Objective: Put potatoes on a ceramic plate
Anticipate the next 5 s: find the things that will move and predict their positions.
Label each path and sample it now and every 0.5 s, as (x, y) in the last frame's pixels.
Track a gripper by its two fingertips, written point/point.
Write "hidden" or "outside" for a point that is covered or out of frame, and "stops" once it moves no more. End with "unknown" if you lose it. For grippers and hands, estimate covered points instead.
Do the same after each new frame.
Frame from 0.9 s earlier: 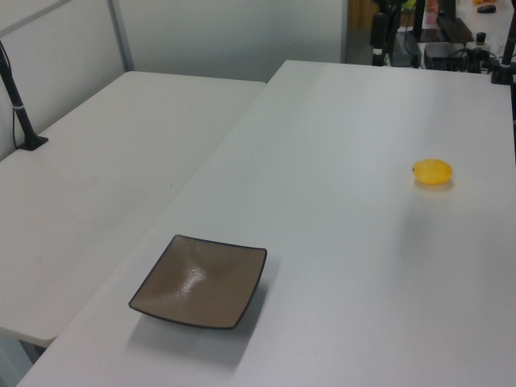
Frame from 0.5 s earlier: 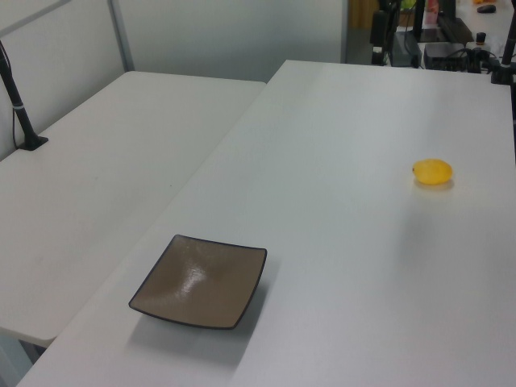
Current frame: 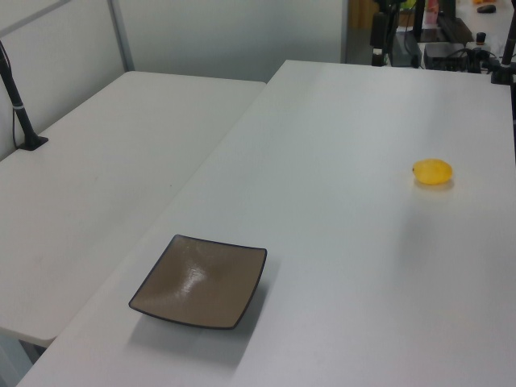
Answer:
yellow potato: (432, 172) (432, 172) (432, 172) (432, 172) (432, 172) (432, 172) (432, 172) (432, 171) (428, 160) (413, 122) (372, 106)
gripper: (386, 55)/(377, 67) (388, 69)/(386, 83) (403, 73)/(410, 86) (417, 100)/(425, 118) (416, 124)/(421, 142) (421, 150)/(425, 170) (425, 160)/(431, 181) (426, 167)/(431, 188) (427, 168)/(430, 183) (410, 128)/(412, 143) (368, 106)/(368, 118)

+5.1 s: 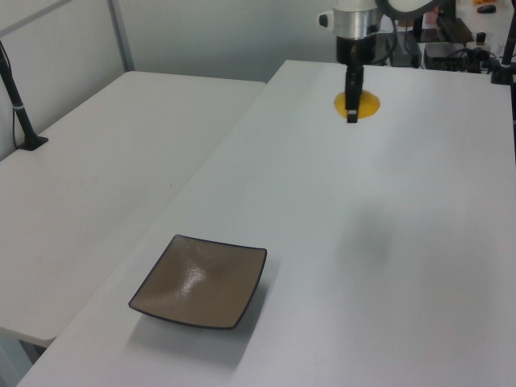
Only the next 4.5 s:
yellow potato: (357, 104) (285, 151) (243, 194) (228, 233) (222, 258) (215, 276) stops
gripper: (357, 110)/(355, 122) (284, 154)/(275, 166) (233, 193)/(224, 205) (219, 239)/(211, 252) (221, 246)/(212, 264) (221, 236)/(211, 257) (266, 183)/(254, 202) (367, 107)/(355, 128) (415, 64)/(403, 77) (404, 51)/(398, 63)

